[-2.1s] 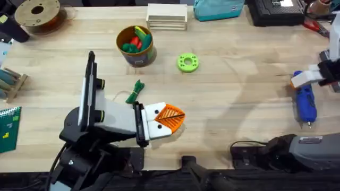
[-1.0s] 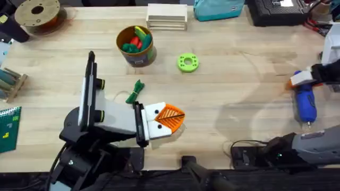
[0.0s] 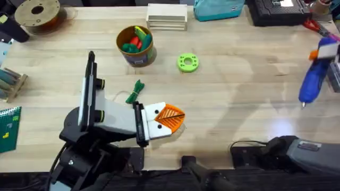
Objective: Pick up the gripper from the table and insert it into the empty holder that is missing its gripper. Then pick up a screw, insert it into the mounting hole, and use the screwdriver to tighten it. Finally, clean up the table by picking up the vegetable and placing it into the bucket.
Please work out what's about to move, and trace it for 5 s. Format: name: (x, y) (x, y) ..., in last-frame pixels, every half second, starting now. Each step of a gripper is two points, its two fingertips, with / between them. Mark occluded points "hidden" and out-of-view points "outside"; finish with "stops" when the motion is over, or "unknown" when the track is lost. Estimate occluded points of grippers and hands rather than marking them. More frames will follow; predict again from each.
blue electric screwdriver: (317, 70) (274, 57) (232, 45) (189, 32) (174, 44) (171, 50) (169, 56) (167, 58) (168, 58) stops
right gripper: (310, 57)/(327, 58) (271, 44)/(287, 40) (232, 31)/(248, 21) (193, 19)/(209, 3) (163, 43)/(184, 21) (161, 48)/(182, 25) (160, 53)/(181, 30) (158, 54)/(177, 33) (159, 53)/(178, 32) (160, 51)/(179, 31) (160, 49)/(180, 30)

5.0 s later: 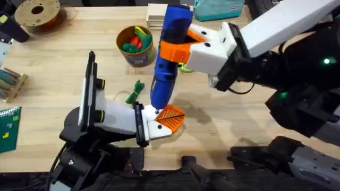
blue electric screwdriver: (169, 57) (169, 57) (169, 57) (169, 58) (180, 40) (205, 28) (217, 40) (229, 52) (234, 56) stops
left gripper: (184, 114)/(185, 115) (185, 114)/(185, 116) (185, 114)/(185, 116) (185, 115)/(185, 116) (184, 113)/(185, 115) (184, 114)/(185, 115) (184, 114)/(185, 115) (184, 114)/(185, 115) (183, 107)/(187, 122) (170, 89)/(185, 119) (149, 76)/(174, 95)
right gripper: (160, 49)/(180, 30) (160, 49)/(180, 30) (160, 51)/(180, 31) (160, 51)/(180, 31) (178, 28)/(197, 8) (201, 14)/(217, 0) (211, 35)/(222, 19) (221, 56)/(226, 39) (219, 71)/(225, 44) (216, 72)/(229, 43) (217, 68)/(238, 43)

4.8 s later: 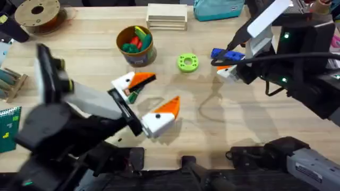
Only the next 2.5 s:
green toy vegetable bundle: (135, 92) (135, 92) (135, 92) (135, 94) (134, 80) (135, 40)
left gripper: (156, 75)/(179, 97) (139, 77)/(165, 93) (125, 81)/(155, 92) (125, 92)/(152, 100) (133, 80)/(139, 83) (131, 40)/(139, 43)

